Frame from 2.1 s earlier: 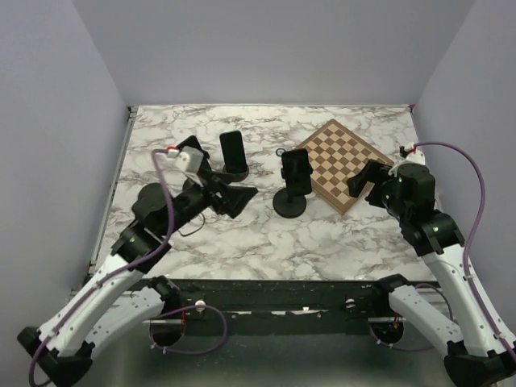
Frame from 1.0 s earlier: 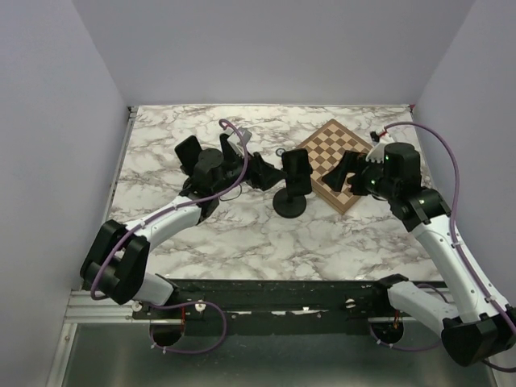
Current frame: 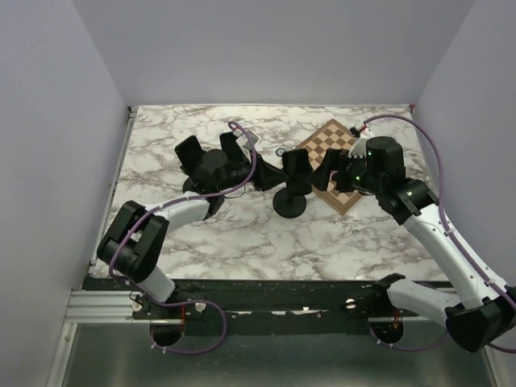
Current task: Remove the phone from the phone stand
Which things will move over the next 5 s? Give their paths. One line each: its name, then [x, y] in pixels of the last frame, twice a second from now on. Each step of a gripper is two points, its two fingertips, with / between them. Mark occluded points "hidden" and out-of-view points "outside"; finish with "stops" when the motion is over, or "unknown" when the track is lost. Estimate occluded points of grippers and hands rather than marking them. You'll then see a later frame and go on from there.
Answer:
robot's left gripper: [285, 172]/[289, 176] [287, 174]/[289, 176] [293, 178]/[294, 180] [292, 180]/[294, 182] [292, 180]/[294, 182] [292, 180]/[294, 182] [291, 180]/[293, 182] [290, 180]/[293, 182] [285, 180]/[287, 182] [281, 179]/[283, 181] [273, 181]/[273, 181]
robot's right gripper: [307, 178]/[330, 178] [302, 177]/[326, 175] [284, 173]/[312, 168] [290, 169]/[320, 166] [284, 169]/[314, 166] [286, 170]/[313, 166] [288, 169]/[313, 165] [288, 168]/[312, 162] [284, 165]/[307, 158] [281, 165]/[303, 156] [300, 155]/[324, 150]

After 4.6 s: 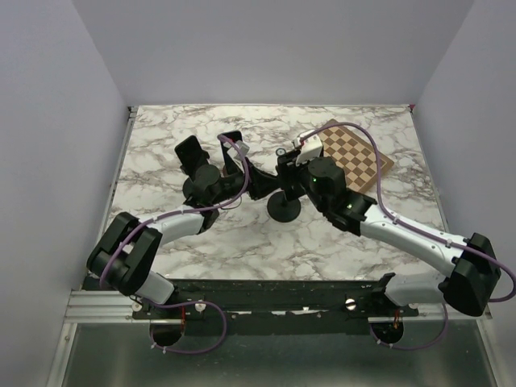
black phone: [291, 176] [300, 175] [308, 174] [310, 174] [310, 174] [304, 175] [295, 176] [292, 175] [291, 172] [292, 170] [302, 173]
black phone stand with round base: [286, 194] [294, 193] [302, 192] [303, 192] [303, 192] [298, 193] [289, 193] [286, 193] [283, 192] [283, 189] [286, 187]
robot's left gripper: [281, 179]/[282, 181] [271, 180]/[271, 180] [281, 178]/[290, 189] [295, 173]/[302, 180] [302, 171]/[305, 174] [297, 174]/[299, 175] [284, 176]/[286, 178] [280, 176]/[282, 178] [276, 176]/[278, 178] [274, 173]/[275, 175] [284, 172]/[286, 173]
robot's right gripper: [281, 165]/[303, 156] [305, 154]/[330, 149] [299, 163]/[323, 159] [297, 164]/[321, 161] [298, 164]/[321, 160] [297, 163]/[321, 158] [285, 166]/[308, 159] [282, 165]/[305, 157] [279, 165]/[300, 156] [281, 167]/[299, 155] [290, 169]/[307, 159]

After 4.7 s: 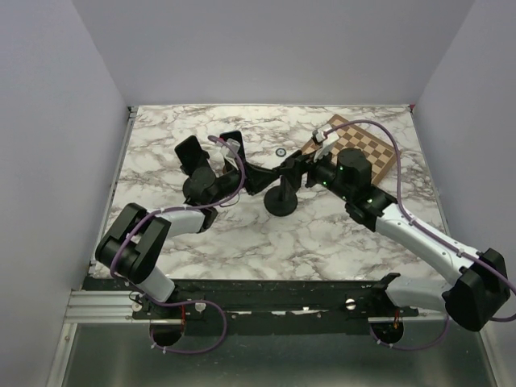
black phone: [293, 170] [308, 174] [323, 179] [339, 199] [344, 223] [338, 233] [336, 236] [334, 238] stops
black phone stand with round base: [284, 189] [287, 186] [291, 184] stops
robot's left gripper: [275, 171]/[277, 173] [286, 171]/[288, 172] [285, 166]/[288, 167] [279, 166]/[288, 168] [262, 160]/[280, 166] [204, 158]/[228, 167] [170, 174]/[197, 176] [155, 175]/[185, 172] [152, 169]/[174, 163] [171, 164]/[189, 163] [180, 167]/[192, 167]
robot's right gripper: [283, 168]/[301, 157] [290, 169]/[307, 160] [301, 160]/[320, 154] [336, 185]/[360, 186] [335, 207]/[359, 207] [325, 226]/[346, 224] [322, 228]/[343, 226] [319, 222]/[346, 220] [313, 197]/[340, 195] [300, 194]/[322, 188] [298, 190]/[318, 183]

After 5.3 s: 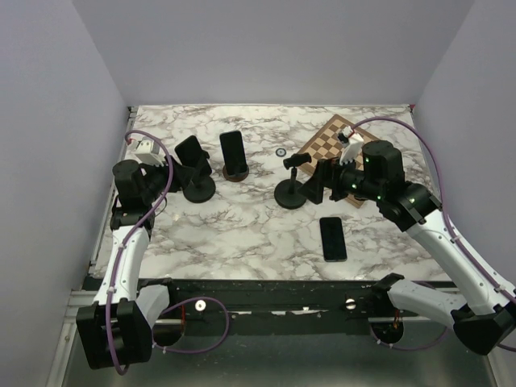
black phone stand with round base: [293, 183] [293, 183] [290, 182] [288, 182] [286, 178] [279, 166] [279, 159] stops
black phone: [193, 156] [193, 156] [193, 157] [193, 157] [194, 157] [194, 158] [194, 158] [197, 160] [225, 179] [253, 193] [259, 195]
black phone stand with round base: [198, 177] [198, 177] [198, 177] [198, 177] [198, 178] [198, 178] [198, 178] [200, 181] [228, 197] [254, 210] [260, 211]
robot's left gripper: [184, 168]/[194, 168] [187, 168]/[194, 168] [188, 169]/[193, 169] [188, 169]/[193, 169] [188, 169]/[194, 169] [189, 169]/[194, 169] [189, 169]/[193, 169] [191, 171]/[195, 171] [209, 186]/[212, 186] [248, 201]/[251, 202] [249, 197]/[255, 201]
robot's right gripper: [298, 190]/[318, 183] [292, 170]/[316, 165] [281, 168]/[306, 159] [278, 168]/[305, 159] [275, 158]/[299, 151] [267, 144]/[290, 137] [268, 134]/[291, 128] [266, 121]/[294, 115] [275, 147]/[302, 141] [277, 171]/[303, 165] [261, 185]/[287, 178]

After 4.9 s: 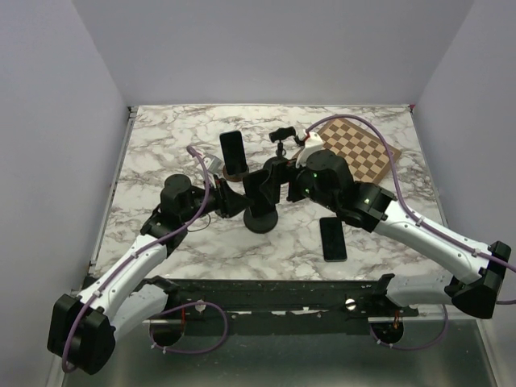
black phone: [259, 193] [259, 198] [262, 200] [265, 204] [267, 209] [269, 209] [272, 204] [275, 194] stops
black phone stand with round base: [260, 210] [260, 212] [262, 214] [265, 217] [267, 221] [269, 222] [270, 218] [271, 210] stops
robot's left gripper: [250, 199]/[253, 201] [246, 195]/[256, 202] [250, 200]/[254, 204] [253, 205]/[259, 209] [260, 209]/[263, 211] [263, 212]/[272, 219] [269, 202]/[273, 205] [265, 192]/[279, 203] [261, 199]/[269, 207] [268, 200]/[273, 206] [270, 197]/[273, 201]
robot's right gripper: [261, 186]/[287, 179] [261, 182]/[287, 177] [259, 185]/[285, 178] [259, 189]/[285, 181] [262, 196]/[290, 189] [262, 198]/[289, 190] [268, 197]/[296, 189] [271, 194]/[299, 186] [270, 192]/[298, 184] [259, 190]/[287, 182] [261, 188]/[289, 180]

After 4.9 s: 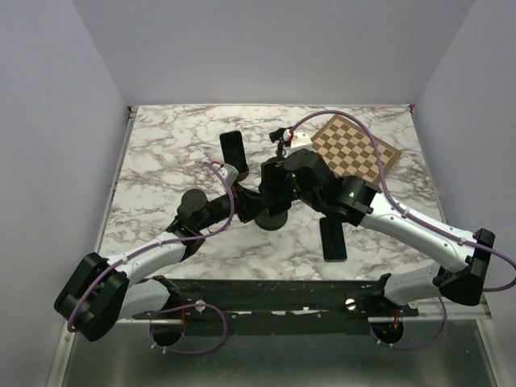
black phone: [276, 194] [275, 194] [275, 193] [274, 192] [272, 191] [269, 191] [280, 188] [304, 182] [290, 188] [288, 187] [285, 187]
black phone stand with round base: [272, 209] [272, 208] [272, 207] [272, 207] [272, 206] [268, 206] [278, 201] [299, 194] [283, 204] [281, 203] [278, 202]
robot's left gripper: [270, 198]/[273, 201] [270, 197]/[274, 202] [271, 196]/[273, 199] [271, 196]/[274, 199] [270, 195]/[273, 197] [267, 195]/[270, 197] [259, 196]/[262, 198] [257, 203]/[257, 203] [269, 193]/[278, 203] [277, 188]/[283, 194] [282, 185]/[282, 185]
robot's right gripper: [260, 188]/[288, 180] [262, 188]/[291, 180] [263, 187]/[291, 178] [263, 187]/[288, 180] [263, 184]/[287, 178] [261, 181]/[285, 174] [258, 180]/[281, 172] [295, 167]/[320, 161] [276, 178]/[298, 170] stops

